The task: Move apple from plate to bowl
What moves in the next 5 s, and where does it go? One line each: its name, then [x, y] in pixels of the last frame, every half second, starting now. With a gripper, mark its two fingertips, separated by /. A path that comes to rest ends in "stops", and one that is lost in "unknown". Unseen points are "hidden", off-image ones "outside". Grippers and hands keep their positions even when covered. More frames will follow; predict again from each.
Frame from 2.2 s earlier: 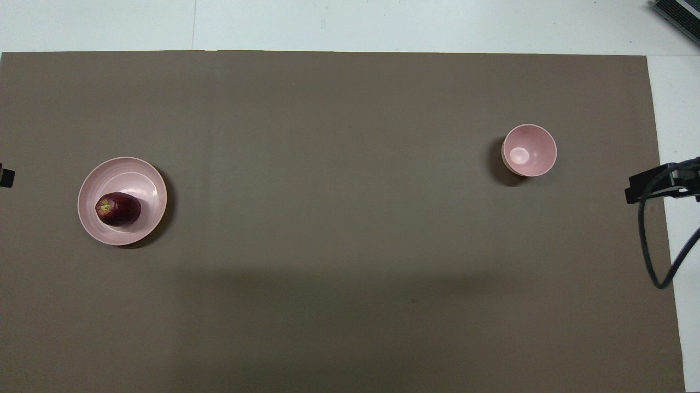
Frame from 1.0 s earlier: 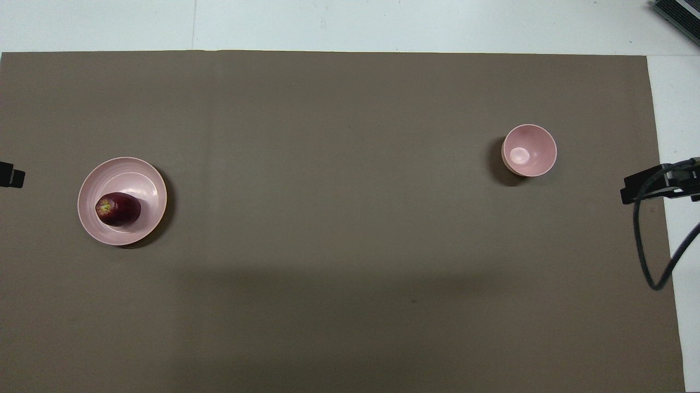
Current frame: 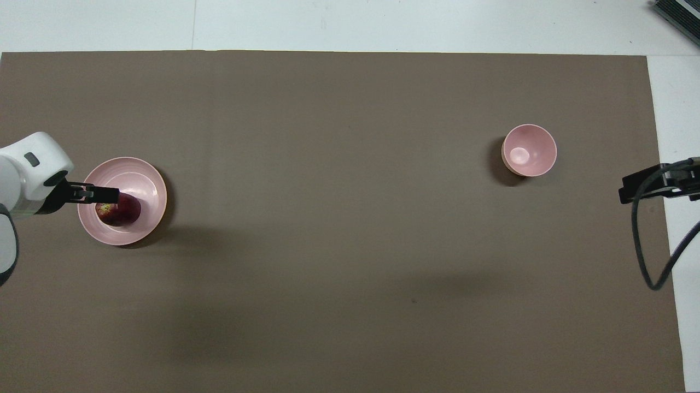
red apple: [118, 209] [118, 209] [119, 209] [117, 203] [115, 191] [133, 173] [202, 165] [251, 160] [288, 169] [324, 191] [347, 205]
robot's left gripper: [113, 193]/[65, 190] [126, 201]/[84, 200] [136, 206]/[96, 205] [137, 207]/[103, 206] [128, 183]/[93, 181] [159, 170]/[124, 169] [227, 159]/[199, 166] [267, 149]/[247, 164] [304, 155]/[286, 170] [344, 186]/[323, 197] [367, 197]/[344, 207]
robot's right gripper: [690, 194]/[625, 196] [668, 202]/[606, 194] [594, 220]/[547, 187] [527, 219]/[498, 171] [478, 215]/[460, 162] [433, 215]/[420, 160] [408, 218]/[399, 162] [392, 226]/[386, 171] [370, 231]/[366, 177] [369, 230]/[366, 176] [373, 215]/[370, 161]

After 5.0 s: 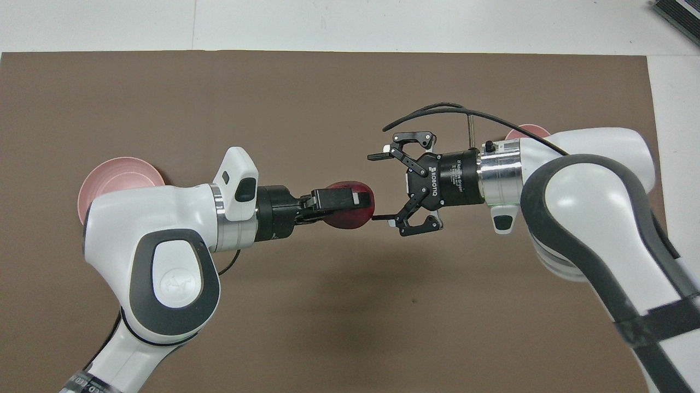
red apple: [347, 205] [349, 204] [355, 202] [354, 203] [354, 205] [381, 203] [424, 200] [490, 191] [545, 173] [551, 162] [543, 153]
robot's left gripper: [367, 197]/[344, 207] [373, 193]/[350, 204] [373, 192]/[350, 203] [374, 193]/[351, 204] [376, 192]/[348, 204] [371, 186]/[343, 199] [336, 177]/[309, 190] [263, 186]/[227, 186] [162, 174]/[113, 162] [103, 162]/[43, 148] [93, 164]/[32, 151]
robot's right gripper: [373, 215]/[370, 161] [365, 224]/[358, 170] [364, 229]/[357, 178] [364, 224]/[357, 180] [363, 226]/[356, 182] [370, 230]/[361, 187] [429, 221]/[419, 178] [514, 208]/[501, 171] [561, 185]/[541, 156] [579, 166]/[551, 144] [561, 154]/[534, 134]

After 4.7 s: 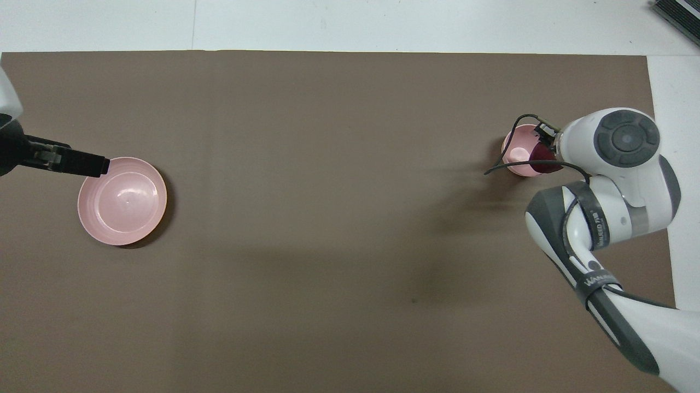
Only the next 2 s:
red apple: [549, 156] [539, 151] [529, 152] stops
robot's left gripper: [103, 165]/[42, 151] [90, 164]/[29, 151] [91, 167]/[31, 155] [63, 178]/[0, 167] [52, 176]/outside
robot's right gripper: [569, 160]/[542, 139] [556, 153]/[530, 132] [554, 152]/[522, 127] [564, 147]/[525, 124] [598, 143]/[547, 136]

